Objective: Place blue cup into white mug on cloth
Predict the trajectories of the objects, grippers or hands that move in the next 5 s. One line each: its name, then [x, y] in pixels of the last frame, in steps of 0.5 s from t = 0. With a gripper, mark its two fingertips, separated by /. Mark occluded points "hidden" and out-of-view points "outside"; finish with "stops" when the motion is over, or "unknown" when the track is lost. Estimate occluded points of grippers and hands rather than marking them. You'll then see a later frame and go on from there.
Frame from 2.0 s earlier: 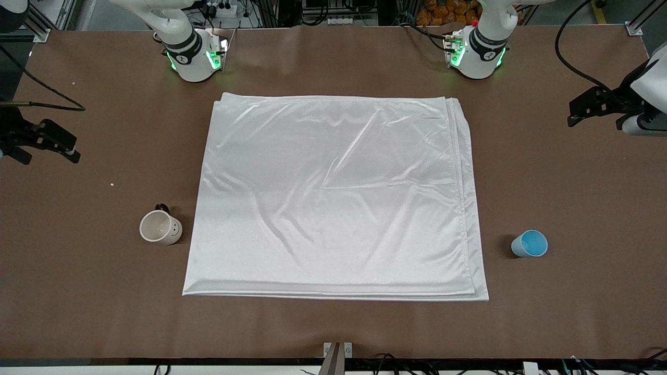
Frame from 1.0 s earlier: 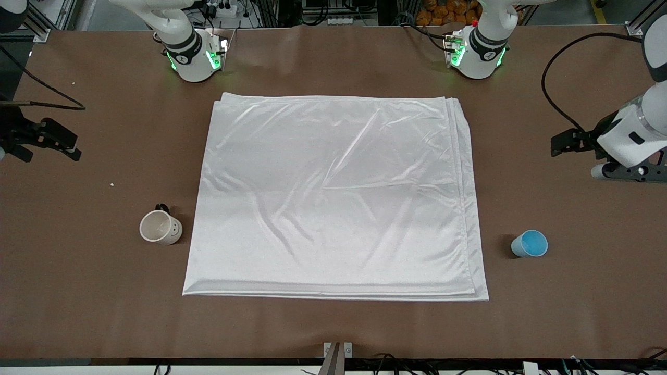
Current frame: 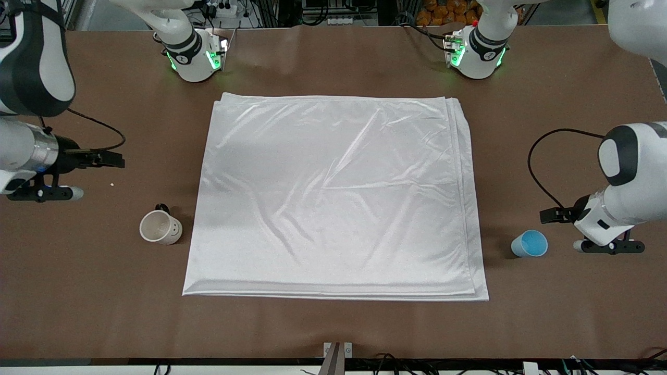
white mug: [160, 226] [160, 226] [160, 226] [160, 226] [164, 227] [167, 228] [182, 227] [252, 216] [311, 208] [335, 208] [342, 209]
blue cup: [529, 244] [529, 244] [529, 244] [529, 244] [529, 243] [529, 242] [527, 242] [503, 241] [461, 233] [418, 220] [391, 209]
robot's left gripper: [543, 221]/[578, 221] [535, 241]/[567, 241] [532, 248]/[562, 247] [536, 248]/[547, 248] [543, 250]/[545, 250] [542, 249]/[543, 249] [537, 244]/[539, 244] [515, 242]/[517, 242] [469, 233]/[471, 233] [422, 217]/[423, 217] [400, 207]/[401, 207]
robot's right gripper: [87, 164]/[122, 164] [122, 183]/[153, 182] [142, 195]/[170, 194] [148, 206]/[174, 205] [152, 209]/[172, 209] [160, 211]/[165, 211] [176, 209]/[183, 208] [248, 193]/[255, 193] [311, 188]/[317, 187] [332, 188]/[338, 187] [335, 190]/[341, 189]

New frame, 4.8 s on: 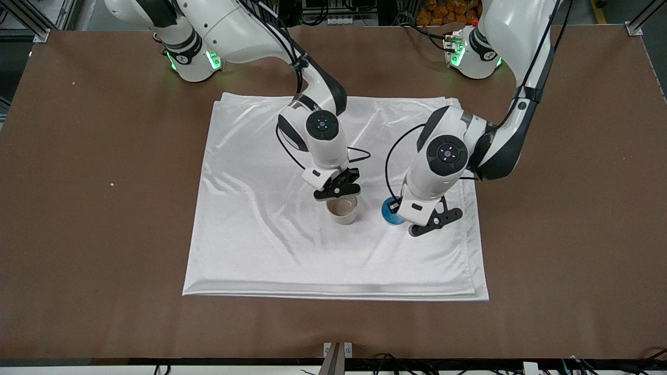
blue cup: [394, 210] [386, 207] [364, 197] [356, 200] [348, 204] [342, 207] stops
robot's left gripper: [404, 209]/[405, 208] [394, 206]/[395, 205] [373, 194]/[375, 194] [358, 193]/[360, 192] [352, 195]/[353, 194] [350, 198]/[353, 197] [345, 204]/[361, 197] [384, 235]/[411, 222] [454, 259]/[481, 247] [489, 263]/[517, 254] [514, 247]/[547, 242]
robot's right gripper: [336, 188]/[342, 188] [330, 192]/[345, 190] [296, 176]/[329, 174] [229, 146]/[268, 148] [110, 132]/[153, 139] [62, 160]/[103, 166] [74, 166]/[111, 171] [58, 165]/[97, 168] [46, 164]/[86, 168] stops

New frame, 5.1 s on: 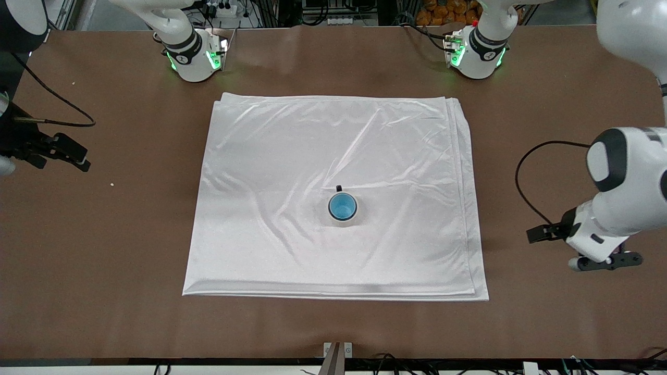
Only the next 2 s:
robot's left gripper: [531, 240]/[565, 236] [563, 198]/[602, 194] [582, 148]/[626, 144] [581, 122]/[627, 125] [581, 113]/[627, 116]
robot's right gripper: [46, 165]/[86, 168] [46, 164]/[86, 167] [43, 162]/[84, 163] [46, 159]/[88, 159] [53, 151]/[94, 151]

